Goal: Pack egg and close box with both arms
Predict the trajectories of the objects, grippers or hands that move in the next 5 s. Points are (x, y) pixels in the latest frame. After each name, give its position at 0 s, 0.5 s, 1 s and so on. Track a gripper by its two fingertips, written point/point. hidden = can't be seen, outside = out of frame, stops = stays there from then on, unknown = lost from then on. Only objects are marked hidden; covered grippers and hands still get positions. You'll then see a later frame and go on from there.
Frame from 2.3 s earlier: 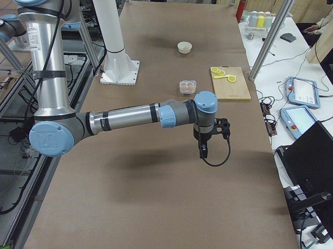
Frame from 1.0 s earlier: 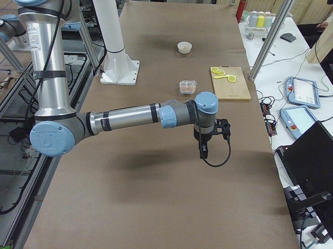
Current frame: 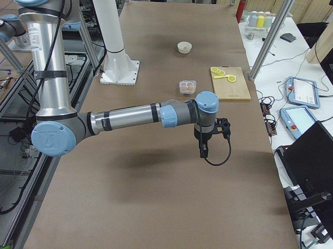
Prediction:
robot's left gripper: (197, 1)/(193, 5) (198, 11)/(192, 14) (199, 24)/(192, 26) (199, 32)/(193, 34) (197, 37)/(191, 39) (194, 40)/(187, 42) (190, 43)/(184, 45) (187, 46)/(182, 47) (187, 47)/(181, 49) stops

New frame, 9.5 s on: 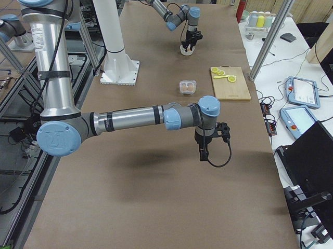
brown egg: (189, 50) (189, 50) (189, 50) (190, 49) (192, 48) (195, 47) (197, 49) (199, 52) (196, 58) (192, 65) (190, 69)
robot's left gripper: (189, 52)/(184, 54) (189, 53)/(185, 54) (189, 52)/(185, 54) (190, 51)/(186, 52) (192, 49)/(187, 50) (195, 48)/(190, 49) (198, 49)/(193, 50) (199, 53)/(195, 55) (196, 60)/(192, 61) (192, 66)/(187, 68) (190, 70)/(185, 72)

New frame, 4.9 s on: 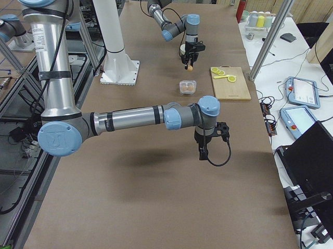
brown egg: (190, 68) (191, 73) (190, 76) (187, 79) (184, 82) stops
robot's left gripper: (190, 70)/(185, 71) (192, 75)/(187, 76) (191, 78)/(186, 80) (187, 81)/(183, 83) (185, 83)/(180, 85) (185, 83)/(180, 85) (186, 82)/(179, 84) (191, 77)/(181, 81) (197, 64)/(189, 68) (202, 39)/(194, 43) (203, 22)/(196, 27)
robot's right gripper: (199, 144)/(202, 160) (199, 144)/(202, 160) (199, 145)/(201, 160) (199, 144)/(201, 160) (198, 145)/(201, 160) (198, 145)/(201, 160) (198, 145)/(201, 160) (198, 145)/(201, 160) (198, 144)/(201, 159) (200, 140)/(202, 153) (202, 128)/(204, 137)

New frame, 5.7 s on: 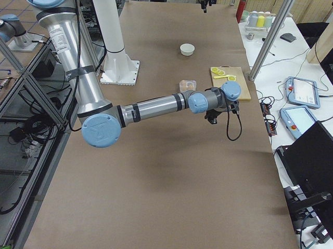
robot's left gripper: (209, 9)/(204, 15) (210, 4)/(206, 11) (211, 1)/(208, 7) (211, 1)/(207, 7) (211, 0)/(207, 7) (211, 0)/(207, 7) (211, 0)/(207, 7) (211, 0)/(207, 7) (211, 0)/(207, 7) (209, 1)/(205, 8) (206, 2)/(203, 7)
robot's right gripper: (206, 118)/(207, 120) (203, 112)/(203, 112) (195, 100)/(195, 100) (194, 90)/(194, 90) (193, 90)/(193, 90) (190, 88)/(190, 88) (192, 83)/(192, 83) (194, 77)/(194, 77) (207, 80)/(208, 85) (221, 97)/(223, 107) (231, 117)/(235, 131)

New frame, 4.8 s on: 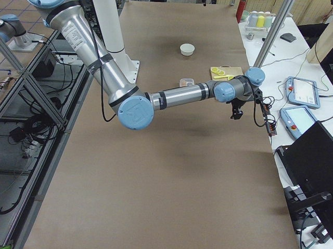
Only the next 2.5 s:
robot's left gripper: (207, 2)/(204, 8) (204, 3)/(201, 8) (202, 4)/(199, 8) (198, 3)/(196, 7) (191, 1)/(189, 6) (191, 1)/(189, 6)
robot's right gripper: (228, 106)/(232, 119) (231, 131)/(236, 146) (226, 150)/(230, 166) (222, 154)/(226, 171) (218, 154)/(221, 171) (218, 155)/(220, 172)

